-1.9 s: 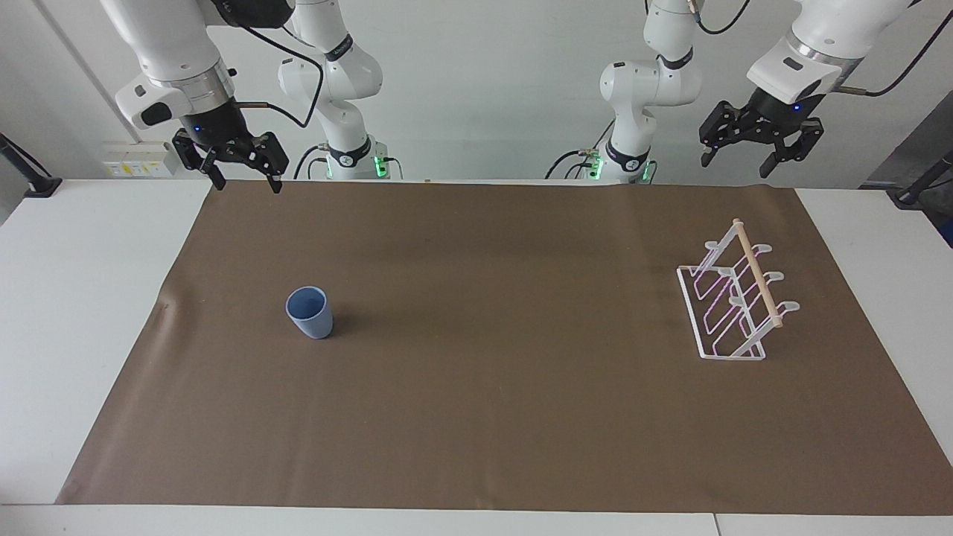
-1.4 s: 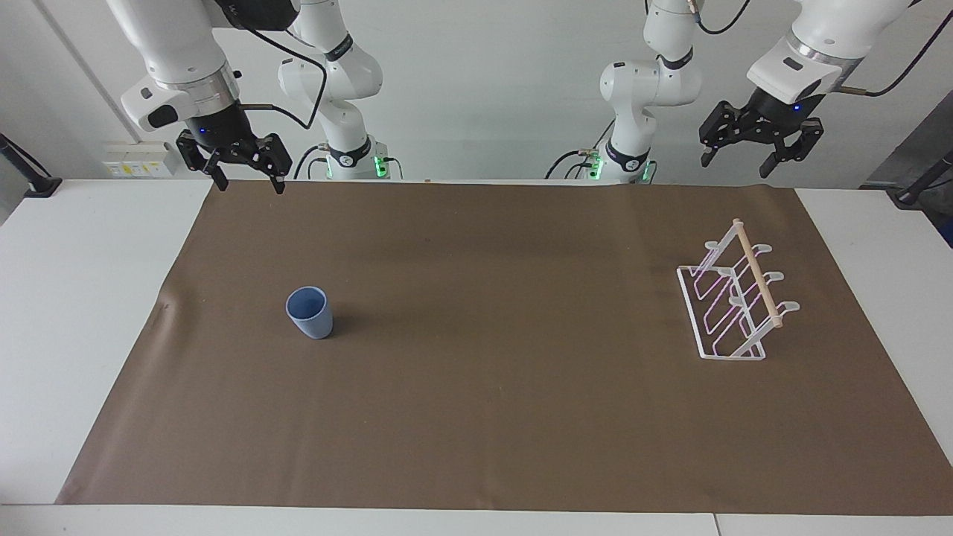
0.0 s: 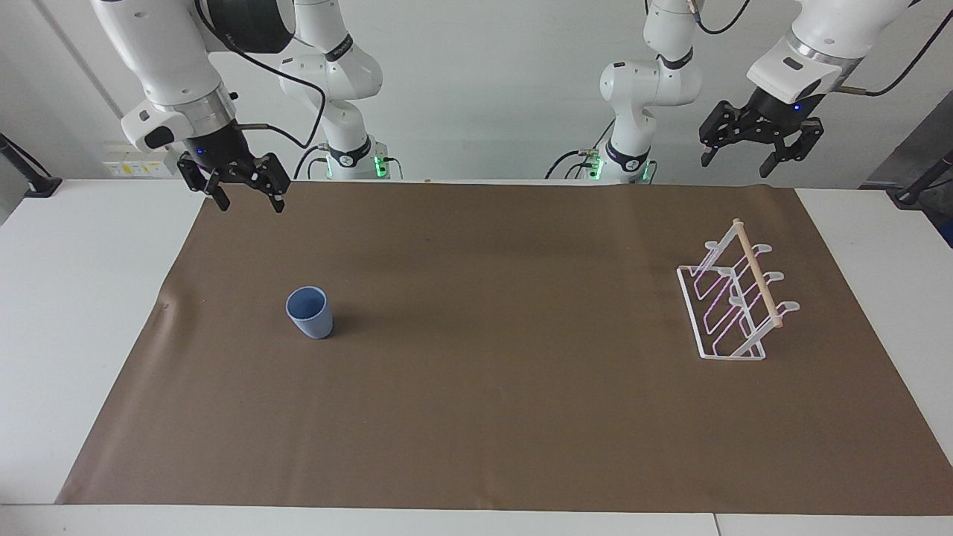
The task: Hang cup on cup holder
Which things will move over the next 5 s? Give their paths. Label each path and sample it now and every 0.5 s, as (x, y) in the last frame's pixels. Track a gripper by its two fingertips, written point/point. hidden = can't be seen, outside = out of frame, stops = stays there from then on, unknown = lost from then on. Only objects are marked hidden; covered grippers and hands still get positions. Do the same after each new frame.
blue cup: (310, 313) (310, 313) (310, 313) (310, 313) (311, 313) (320, 305) (357, 270) (417, 219) (478, 182) (509, 179) (525, 180)
robot's left gripper: (708, 161)/(764, 171) (708, 161)/(764, 170) (708, 161)/(764, 170) (708, 161)/(764, 170) (708, 161)/(764, 170) (708, 161)/(764, 170) (708, 161)/(764, 170) (707, 158)/(762, 168) (696, 151)/(749, 157) (647, 145)/(679, 142) (599, 147)/(601, 126)
robot's right gripper: (228, 207)/(279, 208) (233, 269)/(283, 267) (259, 312)/(304, 307) (269, 315)/(307, 309) (293, 315)/(297, 314) (294, 311)/(296, 311) (327, 283)/(329, 282) (391, 232)/(392, 230) (456, 197)/(456, 195) (493, 194)/(493, 192) (508, 194)/(508, 192)

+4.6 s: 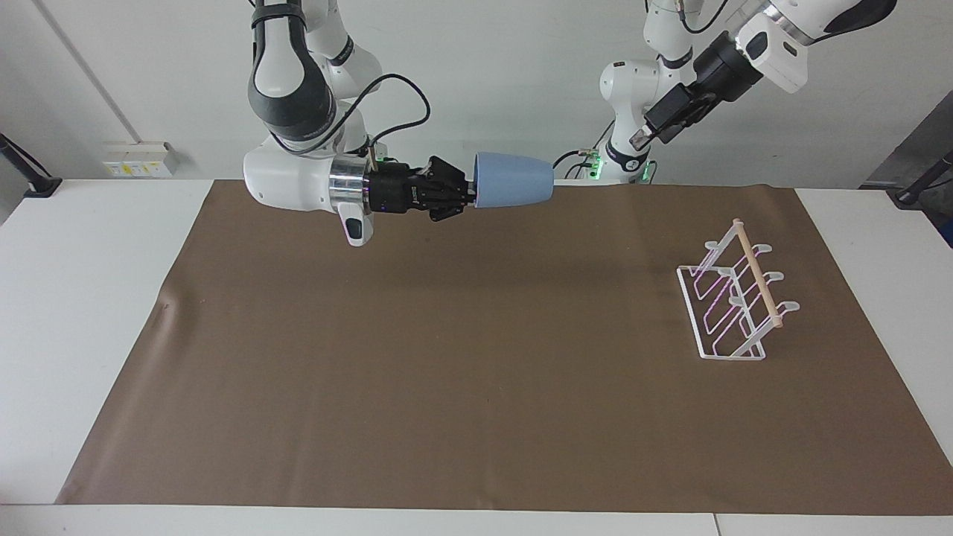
blue cup: (514, 180) (527, 179) (539, 179) (539, 179) (537, 180) (536, 182) (539, 186) (555, 208) (610, 233) (693, 256) (753, 277)
robot's left gripper: (638, 144)/(664, 138) (589, 149)/(588, 124) (580, 171)/(563, 136) (576, 194)/(555, 157) (560, 197)/(543, 162) (555, 195)/(542, 168) (558, 198)/(545, 171) (573, 213)/(560, 187) (618, 236)/(610, 214) (719, 259)/(715, 238) (778, 280)/(781, 257)
robot's right gripper: (494, 195)/(494, 194) (515, 194)/(515, 193) (518, 194)/(519, 193) (518, 194)/(519, 193) (518, 195)/(519, 193) (516, 198)/(516, 196) (513, 203)/(515, 186) (463, 235)/(472, 203) (384, 284)/(414, 263) (311, 293)/(356, 283) (226, 240)/(277, 237)

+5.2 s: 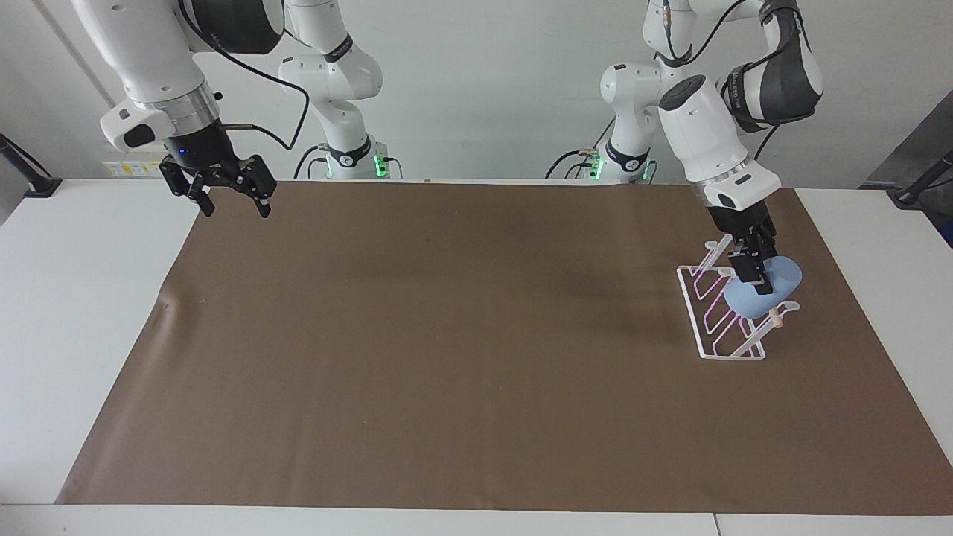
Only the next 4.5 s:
blue cup: (762, 286) (747, 290) (728, 316) (721, 315) stops
robot's left gripper: (770, 291)/(778, 266) (749, 296)/(761, 271) (745, 298)/(759, 270) (751, 294)/(768, 263) (730, 271)/(760, 243) (696, 228)/(747, 216) (688, 197)/(744, 195) (706, 179)/(765, 181) (716, 166)/(774, 169) (713, 164)/(770, 168)

